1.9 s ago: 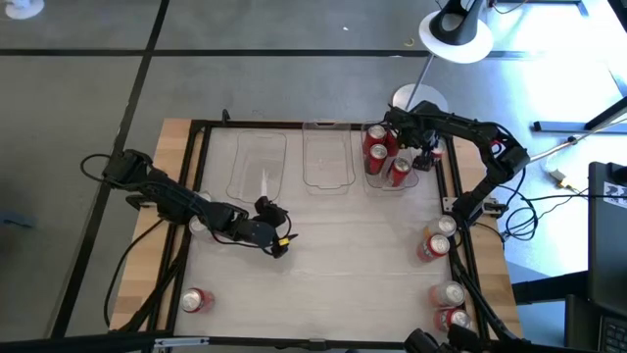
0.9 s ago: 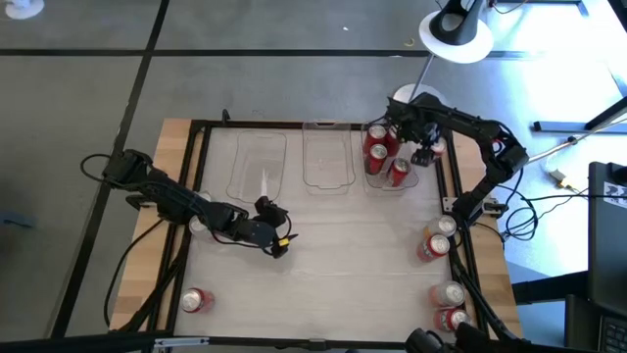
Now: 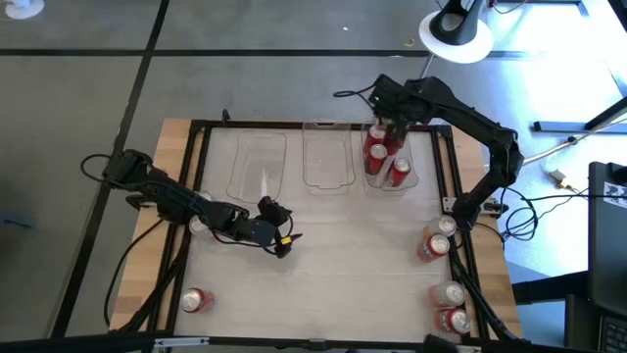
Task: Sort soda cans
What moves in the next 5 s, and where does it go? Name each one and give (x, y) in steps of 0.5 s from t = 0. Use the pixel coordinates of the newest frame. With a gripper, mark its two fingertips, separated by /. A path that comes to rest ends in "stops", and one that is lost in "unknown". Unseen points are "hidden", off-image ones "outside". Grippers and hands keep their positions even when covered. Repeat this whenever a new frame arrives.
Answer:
red soda can: (394, 138) (366, 149) (338, 160) (311, 172) (311, 167) (313, 160) (318, 150) (322, 140) stops
robot's left gripper: (293, 213)/(302, 234) (297, 180)/(304, 195) (297, 174)/(298, 176) (295, 175)/(295, 175) (296, 172)/(296, 173) (297, 175)/(298, 175) (287, 172)/(287, 173) stops
robot's right gripper: (395, 127)/(403, 109) (344, 156)/(347, 137) (326, 178)/(328, 158) (319, 178)/(321, 158) (309, 173)/(311, 153) (316, 162)/(320, 142) (321, 137)/(329, 121) (317, 140)/(324, 125) (313, 138)/(321, 121) (317, 135)/(326, 116) (358, 178)/(364, 155)

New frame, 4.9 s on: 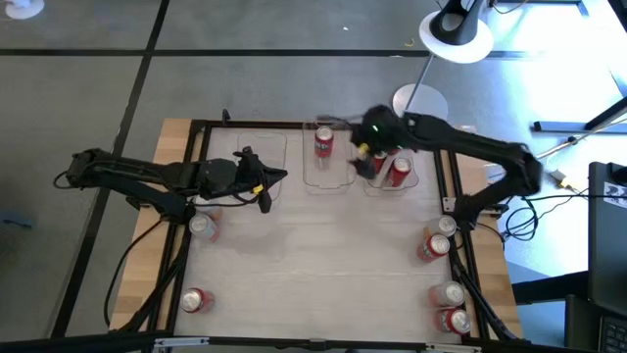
red soda can: (433, 248) (433, 248) hidden hidden hidden hidden hidden hidden (368, 210) (343, 191) (331, 193)
robot's left gripper: (287, 172)/(287, 173) (287, 172)/(287, 173) (285, 174)/(286, 175) (285, 174)/(286, 175) (285, 174)/(286, 175) (285, 174)/(286, 175) (285, 174)/(286, 175) (285, 174)/(286, 175) (285, 175)/(286, 175) (289, 168)/(289, 168) (309, 187)/(309, 187)
robot's right gripper: (349, 164)/(355, 141) (394, 230)/(399, 207) (419, 248)/(436, 230) (429, 251)/(449, 237) (428, 254)/(447, 239) (423, 257)/(440, 241) (422, 257)/(437, 242) (409, 250)/(420, 235) (369, 215)/(378, 196) (347, 198)/(355, 178) (335, 204)/(341, 183)

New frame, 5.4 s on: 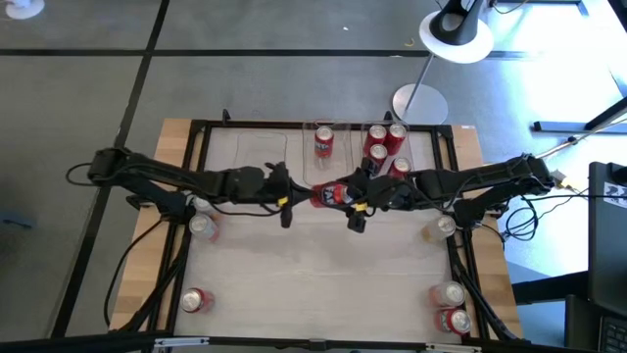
red soda can: (331, 194) (331, 186) (328, 175) (322, 159) (316, 163) stops
robot's left gripper: (315, 195)/(315, 195) (319, 195)/(319, 195) (307, 192)/(307, 192) (295, 185)/(295, 185) (295, 189)/(295, 189) (295, 189)/(295, 189) (294, 190)/(294, 190) (297, 186)/(297, 186) (289, 189)/(288, 205) (246, 245)/(243, 267) (199, 279)/(204, 298)
robot's right gripper: (331, 203)/(336, 182) (319, 194)/(326, 173) (322, 177)/(331, 158) (312, 157)/(323, 143) (307, 161)/(317, 149) (306, 165)/(317, 149) (314, 158)/(326, 140) (318, 176)/(325, 152) (320, 189)/(325, 164) (325, 206)/(327, 181) (327, 217)/(328, 191)

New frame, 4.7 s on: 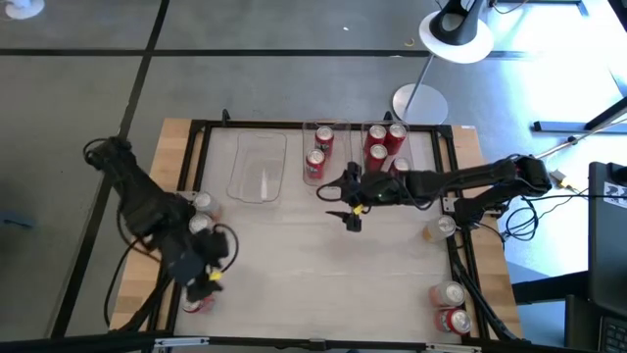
red soda can: (197, 300) (197, 300) (197, 300) (197, 300) (197, 300) (197, 300) (199, 302) (201, 304) (201, 306) (221, 291) (254, 262)
robot's left gripper: (223, 268)/(224, 288) (194, 284)/(200, 303) (188, 290)/(196, 309) (188, 292)/(195, 311) (191, 291)/(196, 311) (192, 291)/(196, 312) (194, 286)/(199, 311) (202, 290)/(209, 317) (194, 295)/(201, 320) (203, 291)/(211, 310) (251, 248)/(257, 269)
robot's right gripper: (326, 212)/(327, 187) (329, 217)/(330, 192) (329, 217)/(330, 192) (329, 217)/(330, 192) (329, 217)/(330, 192) (329, 217)/(330, 192) (329, 217)/(330, 192) (329, 217)/(330, 192) (329, 217)/(330, 192) (335, 216)/(336, 191) (341, 211)/(345, 188)

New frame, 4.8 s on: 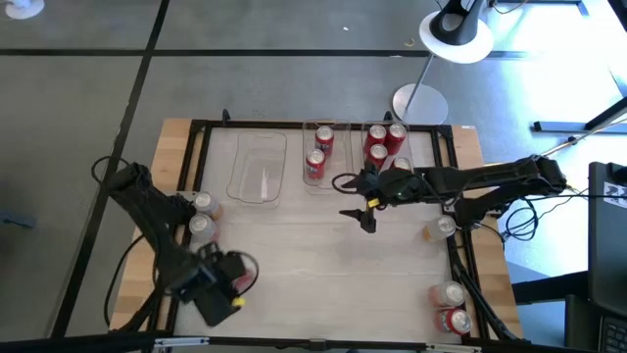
red soda can: (236, 280) (281, 234) (308, 210) (324, 200) (323, 198) (322, 190) (330, 173) (337, 149) (338, 159) (338, 167) (337, 170)
robot's left gripper: (229, 269)/(237, 289) (276, 217)/(282, 237) (310, 196)/(313, 216) (319, 190)/(321, 211) (319, 186)/(320, 207) (319, 177)/(319, 197) (330, 164)/(331, 183) (333, 140)/(337, 158) (333, 150)/(337, 167) (333, 157)/(337, 174) (334, 160)/(337, 177)
robot's right gripper: (339, 212)/(342, 188) (349, 211)/(349, 203) (336, 211)/(336, 211) (332, 210)/(332, 210) (339, 193)/(339, 193) (335, 189)/(335, 189) (347, 175)/(347, 175) (374, 161)/(374, 161) (379, 165)/(379, 165) (378, 167)/(378, 167) (377, 170)/(377, 170)

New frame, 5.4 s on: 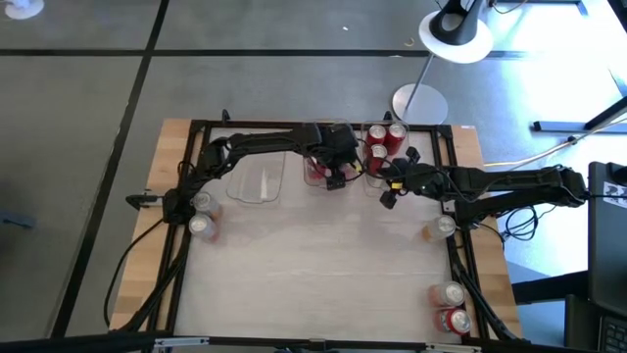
robot's left gripper: (337, 160)/(341, 179) (336, 156)/(339, 176) (325, 146)/(327, 169) (307, 166)/(309, 189) (305, 174)/(309, 196) (309, 178)/(312, 201) (310, 178)/(312, 201) (308, 180)/(311, 203) (310, 188)/(311, 211) stops
robot's right gripper: (376, 170)/(376, 170) (376, 170)/(376, 170) (376, 170)/(376, 170) (384, 184)/(385, 179) (401, 251)/(400, 230) (390, 266)/(390, 245) (421, 273)/(429, 251) (443, 303)/(457, 283) (445, 325)/(465, 308) stops

